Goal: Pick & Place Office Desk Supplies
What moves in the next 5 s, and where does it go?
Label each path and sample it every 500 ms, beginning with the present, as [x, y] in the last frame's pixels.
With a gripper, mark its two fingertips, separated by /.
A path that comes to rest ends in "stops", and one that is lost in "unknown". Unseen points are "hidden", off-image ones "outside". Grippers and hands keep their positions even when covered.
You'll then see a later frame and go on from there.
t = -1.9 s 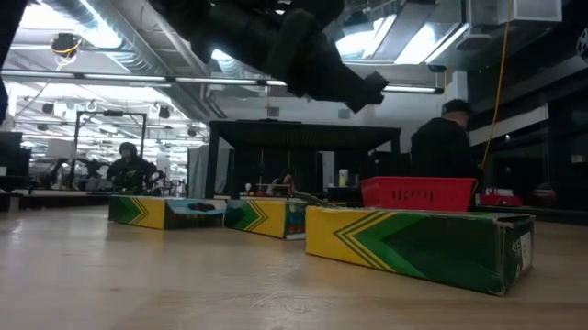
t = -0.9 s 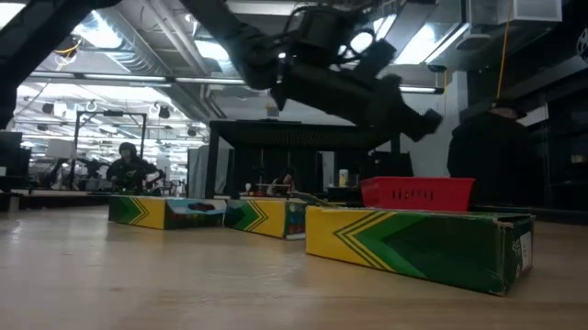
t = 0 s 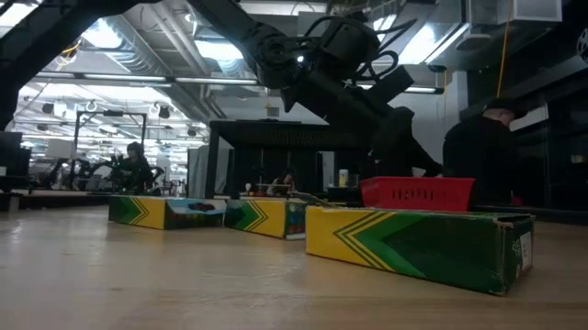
yellow and green crayon box: [166, 212] [166, 212] [166, 212] [166, 212] [166, 212] [166, 212] [166, 212] [166, 212] [166, 212] [164, 212] [152, 212]
left gripper: [443, 174]/[432, 180] [424, 182]/[400, 189] [383, 13]/[360, 22] [231, 45]/[220, 27] [197, 33]/[189, 23] [176, 47]/[167, 36] [172, 93]/[166, 77] [166, 129]/[178, 124] [192, 177]/[203, 160] [198, 214]/[205, 188] [166, 225]/[173, 197]
right gripper: outside outside outside outside outside outside outside [429, 51]/[428, 12] [424, 47]/[426, 8] [421, 43]/[425, 3] [421, 40]/[426, 0]

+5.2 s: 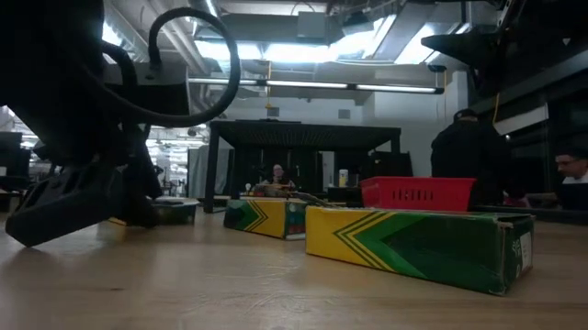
yellow and green crayon box: [144, 211] [144, 210] [154, 184] [219, 125] [294, 71] [340, 40] [351, 35] [363, 27] [374, 18] [381, 32] [370, 43]
left gripper: [153, 224]/[161, 195] [153, 211]/[157, 200] [168, 147]/[175, 140] [219, 71]/[226, 67] [283, 13]/[292, 7] outside outside outside outside outside [354, 4]/[362, 1]
right gripper: [421, 40]/[426, 0] [422, 38]/[427, 0] [418, 3]/[434, 0] [411, 19]/[422, 0] [405, 28]/[416, 0] [404, 27]/[415, 0] [406, 16]/[417, 0] [407, 24]/[418, 0] [409, 31]/[418, 0] [405, 38]/[416, 0] [406, 46]/[416, 3]

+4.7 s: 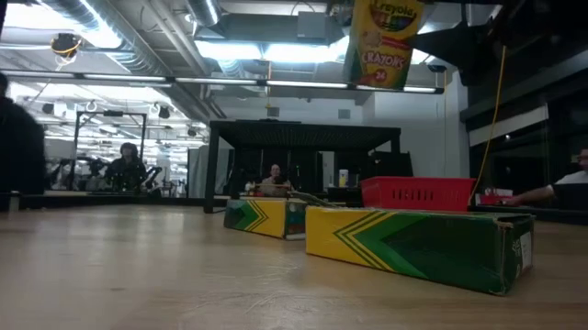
yellow and green crayon box: [386, 36] [360, 48] [364, 21] [372, 5] [390, 14] [401, 22] [399, 24] [398, 25] [405, 65] [436, 57] [458, 44]
right gripper: [404, 40]/[416, 0] [408, 50]/[416, 6] [405, 41]/[415, 2] [404, 37]/[414, 0] [400, 25]/[414, 0] [403, 10]/[411, 0] [401, 4]/[399, 0] [399, 3]/[394, 0] [402, 47]/[397, 43] [429, 42]/[426, 36] [447, 28]/[445, 21]

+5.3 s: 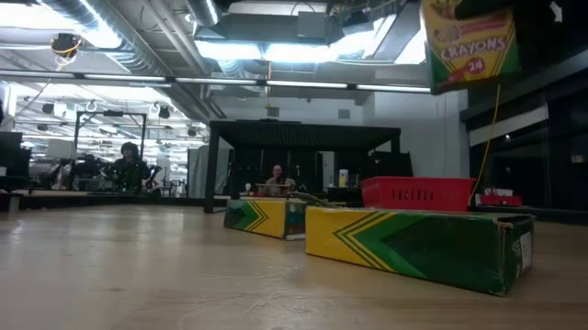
yellow and green crayon box: [469, 38] [485, 53] [544, 90] [570, 93] [579, 99] [579, 106] [570, 102] [529, 77] [556, 115] [526, 137] [470, 144]
black plastic basket: hidden hidden hidden hidden hidden hidden hidden [582, 209] [579, 209] [558, 211] [526, 210]
right gripper: [456, 21]/[455, 13] [469, 37]/[468, 29] [539, 77]/[541, 71] [572, 81]/[575, 75] outside outside [565, 84]/[568, 78] [514, 58]/[515, 51] [552, 114]/[554, 109] [513, 130]/[513, 126] [451, 132]/[449, 128]

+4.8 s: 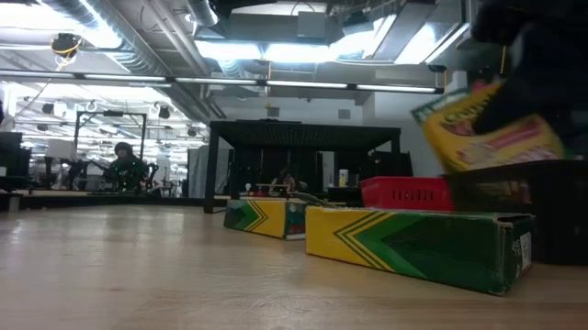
yellow and green crayon box: [497, 145] [430, 144] [435, 92] [449, 109] [457, 105] [443, 56] [445, 50] hidden hidden hidden hidden
black plastic basket: [542, 212] [501, 207] [496, 207] [494, 198] [494, 203] stops
right gripper: [474, 131]/[473, 127] [417, 133]/[413, 129] [416, 74]/[413, 68] [432, 93]/[429, 87] [439, 88]/[436, 82] [424, 34]/[421, 25] [427, 28]/[424, 19] outside outside outside outside

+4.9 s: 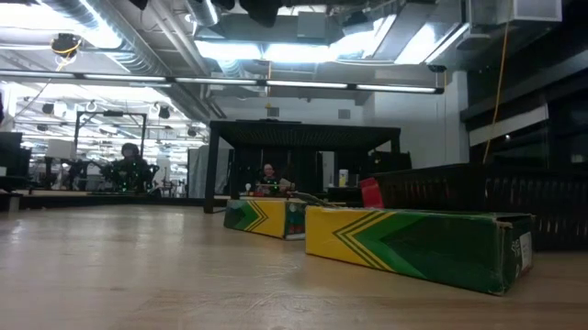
yellow and green crayon box: hidden [317, 0] [312, 0] hidden hidden hidden [312, 0] [323, 0] [383, 0] [386, 26] [397, 101]
black plastic basket: [494, 206] [494, 206] [494, 206] [494, 206] [494, 206] [494, 206] [494, 206] [494, 206] [494, 206] [494, 206] [518, 209]
left gripper: outside outside outside outside outside outside outside [303, 20]/[289, 6] [299, 35]/[285, 21] [295, 41]/[280, 26] [291, 36]/[276, 19]
right gripper: outside outside outside outside outside outside outside outside outside [397, 0]/[372, 0] [408, 65]/[386, 61]

